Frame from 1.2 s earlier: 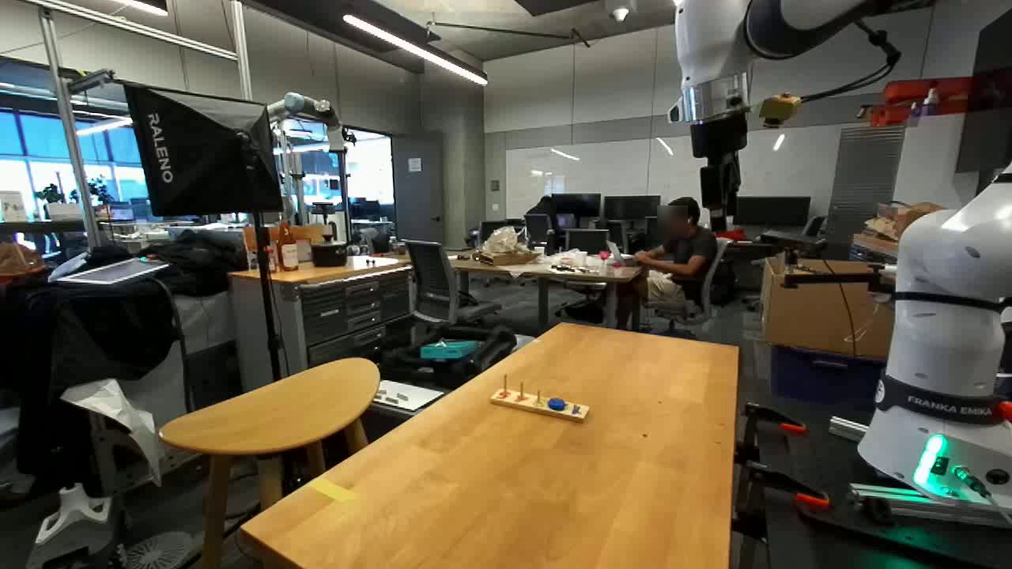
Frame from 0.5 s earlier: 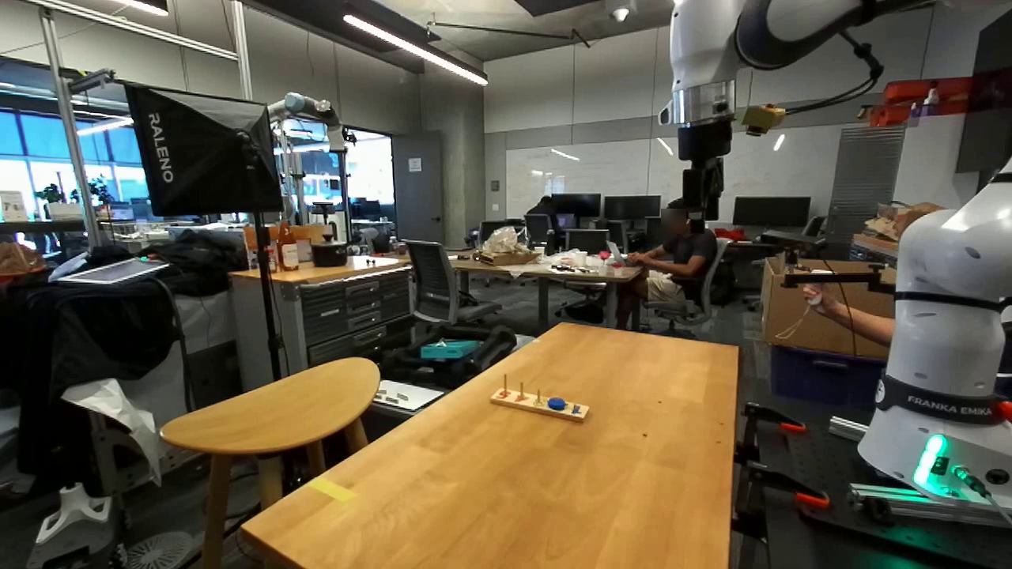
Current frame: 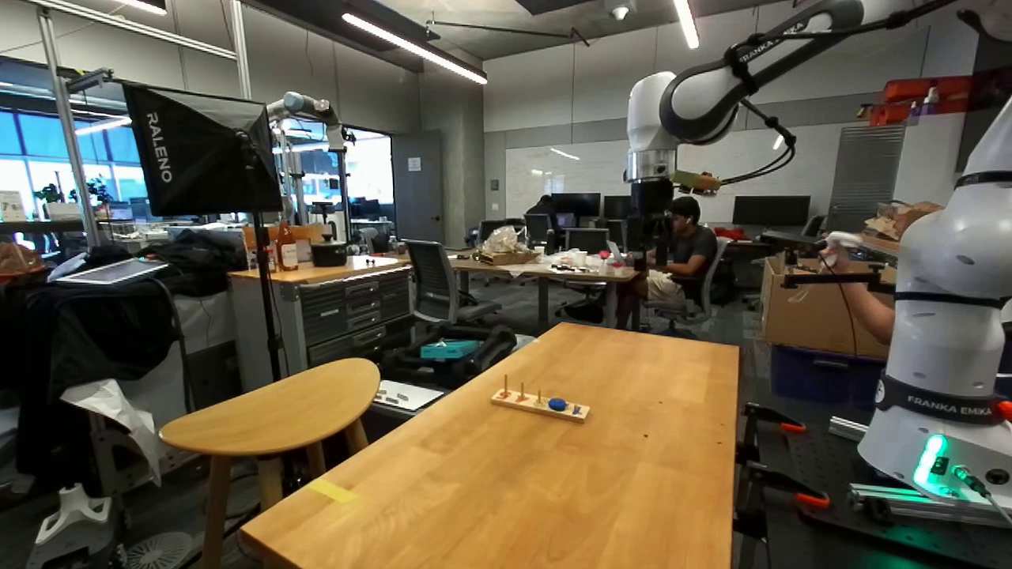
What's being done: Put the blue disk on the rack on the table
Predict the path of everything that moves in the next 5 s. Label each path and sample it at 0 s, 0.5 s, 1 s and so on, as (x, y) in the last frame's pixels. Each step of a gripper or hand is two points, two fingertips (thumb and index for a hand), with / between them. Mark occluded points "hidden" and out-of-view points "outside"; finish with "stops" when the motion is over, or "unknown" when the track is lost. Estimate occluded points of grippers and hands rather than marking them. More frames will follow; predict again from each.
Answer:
blue disk: (557, 405) (557, 405) (557, 405) (557, 405) (557, 405) (557, 405) (556, 404) (552, 399) (561, 385) (594, 391) (612, 403)
operator's hand: (832, 239)/(821, 251) (812, 259)/(798, 265) (775, 272)/(762, 280) (755, 279)/(742, 285) (746, 287)/(735, 292) (742, 294)/(731, 299) (749, 290)/(736, 297) (767, 276)/(756, 283) (787, 282)/(775, 289) (789, 295)/(777, 301) (819, 259)/(808, 257)
gripper: (660, 265)/(641, 270) (662, 276)/(643, 283) (638, 336)/(617, 348) (607, 363)/(583, 377) (587, 374)/(559, 388) (575, 387)/(545, 401) (564, 397)/(542, 407) (558, 397)/(543, 403) (557, 372)/(542, 375) (609, 393)/(595, 398) (614, 382)/(589, 392)

